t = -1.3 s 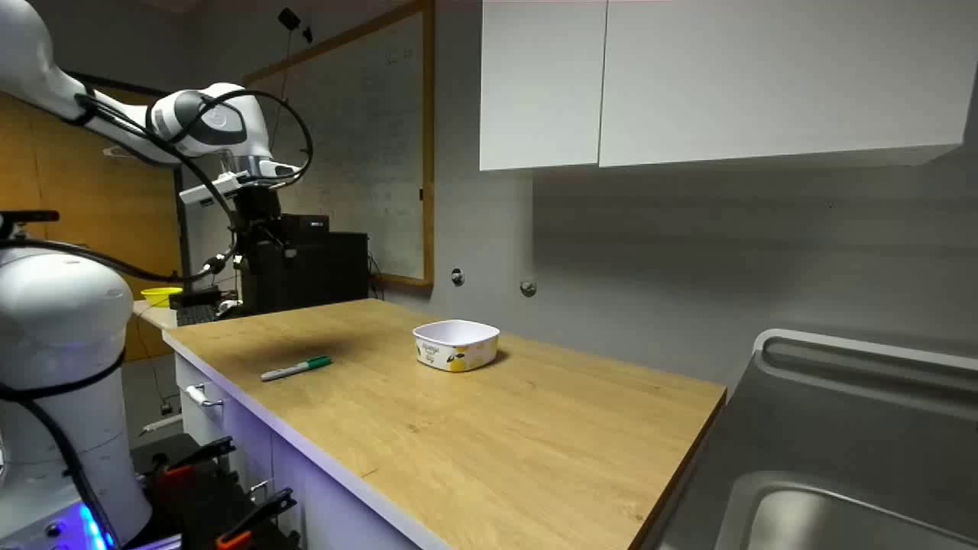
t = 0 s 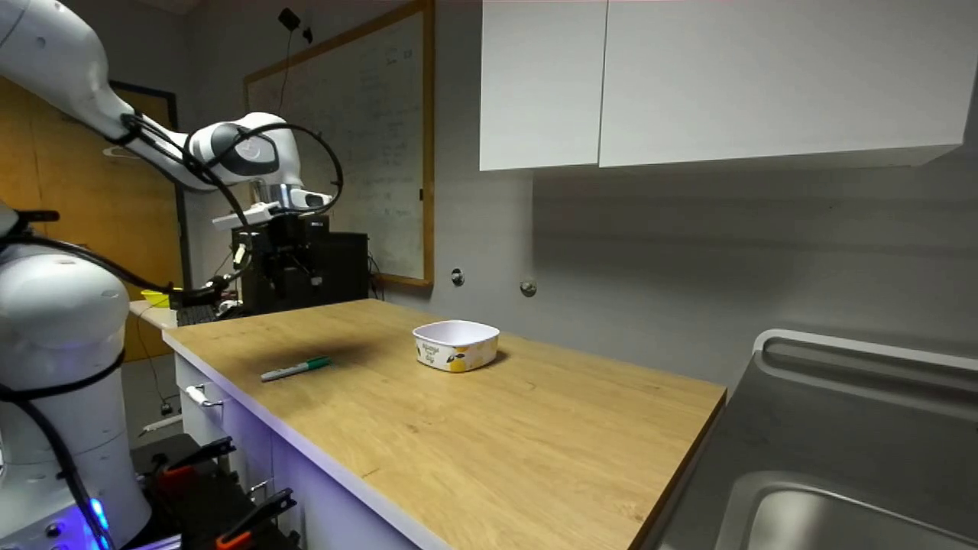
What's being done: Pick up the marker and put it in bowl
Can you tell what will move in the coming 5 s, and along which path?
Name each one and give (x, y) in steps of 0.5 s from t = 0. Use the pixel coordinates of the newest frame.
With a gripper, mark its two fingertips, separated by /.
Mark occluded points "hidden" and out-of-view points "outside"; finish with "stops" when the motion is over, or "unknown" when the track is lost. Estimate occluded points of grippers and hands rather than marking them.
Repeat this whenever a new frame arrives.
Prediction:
green-capped marker: (296, 368) (296, 368) (296, 368) (299, 370) (303, 365) (303, 357) (295, 338) (303, 296) (335, 266) (373, 246) (412, 234)
gripper: (315, 295)/(284, 297) (334, 340)/(303, 339) (329, 372)/(298, 367) (323, 380)/(300, 375) (313, 381)/(309, 380) (309, 377)/(307, 376) (301, 354)/(301, 354) (308, 316)/(307, 316) (341, 264)/(341, 264) (382, 243)/(382, 243) (421, 246)/(420, 246)

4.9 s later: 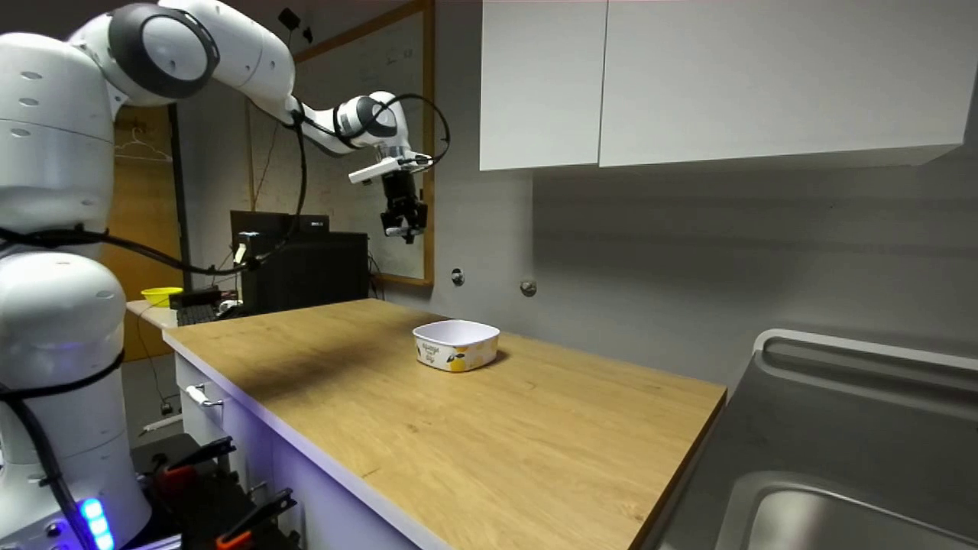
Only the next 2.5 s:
green-capped marker: (402, 231) (430, 250) (452, 275) (451, 304) (449, 319) hidden
gripper: (411, 243)/(410, 243) (443, 262)/(442, 262) (460, 291)/(459, 291) (457, 321)/(456, 321) (454, 338)/(449, 338) (463, 332)/(440, 333)

